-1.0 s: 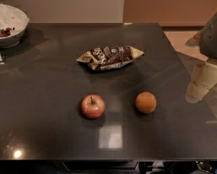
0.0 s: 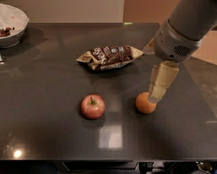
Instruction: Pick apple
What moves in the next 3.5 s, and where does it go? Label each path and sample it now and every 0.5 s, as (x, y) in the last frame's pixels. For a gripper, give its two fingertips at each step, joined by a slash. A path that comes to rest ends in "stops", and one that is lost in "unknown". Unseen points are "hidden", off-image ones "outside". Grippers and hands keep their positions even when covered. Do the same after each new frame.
robot gripper: (153, 101)/(144, 51) (135, 108)/(126, 59) (119, 117)/(111, 68) (109, 128)/(101, 77) (102, 137)/(95, 85) (100, 129)/(94, 88) (98, 120)/(94, 91) (97, 115)/(94, 92)

